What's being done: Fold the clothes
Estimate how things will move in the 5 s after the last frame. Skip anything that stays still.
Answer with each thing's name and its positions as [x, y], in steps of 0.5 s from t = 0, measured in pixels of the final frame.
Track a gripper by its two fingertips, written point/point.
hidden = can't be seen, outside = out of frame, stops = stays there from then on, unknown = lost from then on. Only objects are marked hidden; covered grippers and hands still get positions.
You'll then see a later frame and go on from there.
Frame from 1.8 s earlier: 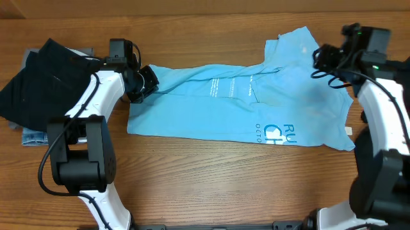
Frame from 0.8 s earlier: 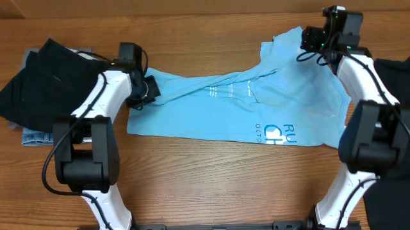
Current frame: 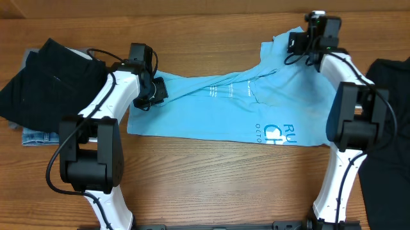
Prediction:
robot's left gripper: [157, 100]/[160, 99] [157, 101]/[160, 99] [155, 101]/[159, 99] [155, 100]/[159, 98] [154, 99]/[160, 97] [154, 99]/[160, 97] [154, 98]/[160, 96] [156, 98]/[159, 97] [156, 95]/[156, 95] [143, 78]/[143, 78] [138, 85]/[138, 85]
robot's right gripper: [290, 41]/[313, 40] [283, 46]/[304, 44] [291, 42]/[297, 42] [296, 27]/[301, 27] [289, 42]/[298, 43] [284, 42]/[304, 43] [294, 43]/[295, 43] [295, 43]/[295, 43] [300, 34]/[300, 34] [305, 35]/[305, 35] [313, 49]/[313, 49]

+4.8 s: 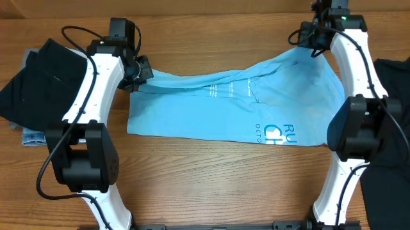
light blue t-shirt: [254, 105] [249, 108] [245, 111] [240, 114] [240, 117] stops
robot's left gripper: [142, 81]/[142, 81] [126, 91]/[126, 91] [130, 94]/[130, 94] [131, 106]/[132, 106] [127, 117]/[127, 117] [129, 116]/[129, 116] [131, 131]/[131, 131] [131, 130]/[131, 130] [117, 126]/[140, 119] [146, 107]/[160, 104] [157, 123]/[161, 122]
robot's right gripper: [308, 44]/[308, 44] [316, 62]/[316, 62] [318, 82]/[318, 82] [319, 93]/[319, 93] [335, 107]/[335, 107] [324, 125]/[324, 125] [328, 131]/[328, 131] [328, 134]/[328, 134] [318, 126]/[340, 139] [325, 116]/[346, 127] [328, 124]/[329, 124]

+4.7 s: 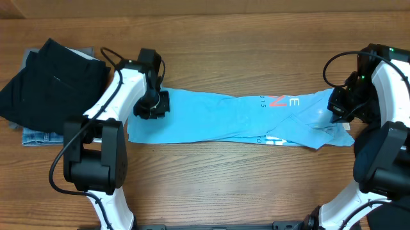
robot's left gripper: [156, 117]/[161, 116] [151, 123]/[168, 121] [145, 124]/[173, 119] stops
robot's right gripper: [331, 122]/[331, 122] [323, 120]/[325, 122] [307, 103]/[317, 104] [295, 101]/[307, 96] [295, 110]/[297, 108] [290, 118]/[299, 112] [289, 118]/[296, 113] [291, 117]/[291, 117] [288, 117]/[288, 117] [280, 115]/[280, 115] [272, 113]/[272, 113]

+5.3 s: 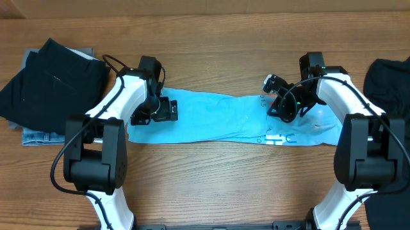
robot's right gripper: [270, 114]/[274, 108] [290, 97]/[301, 93] [316, 112]/[326, 114] [306, 132]/[313, 134] [311, 117]/[319, 119] [313, 118]/[322, 120] [315, 121]/[317, 122] [319, 112]/[320, 112] [320, 101]/[321, 102] [316, 98]/[325, 100] [305, 93]/[320, 96]

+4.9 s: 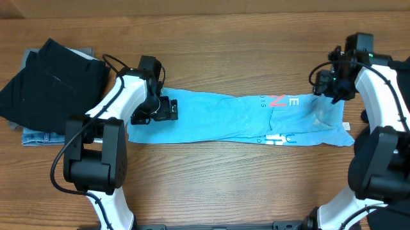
robot's right gripper: [313, 91]/[328, 94] [276, 105]/[301, 112] [274, 104]/[292, 109] [276, 111]/[289, 115] [283, 112]/[283, 113] [281, 113]/[281, 113] [272, 106]/[272, 106] [287, 103]/[289, 104] [309, 113]/[309, 113] [308, 124]/[308, 125] [312, 122]/[313, 122]

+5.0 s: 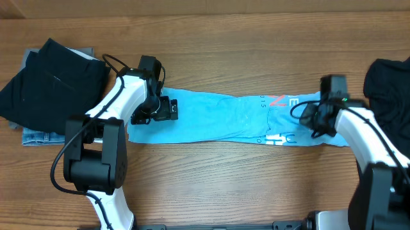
robot's left gripper: [146, 123]/[174, 118] [146, 122]/[174, 118] [146, 115]/[175, 111] [134, 83]/[155, 81] [135, 118]/[155, 121] [137, 126]/[160, 128] [129, 125]/[152, 131] [132, 126]/[151, 140] [136, 122]/[149, 132] [129, 119]/[151, 129] [136, 101]/[149, 99]
robot's right gripper: [312, 122]/[313, 122] [307, 106]/[326, 115] [303, 109]/[331, 121] stops

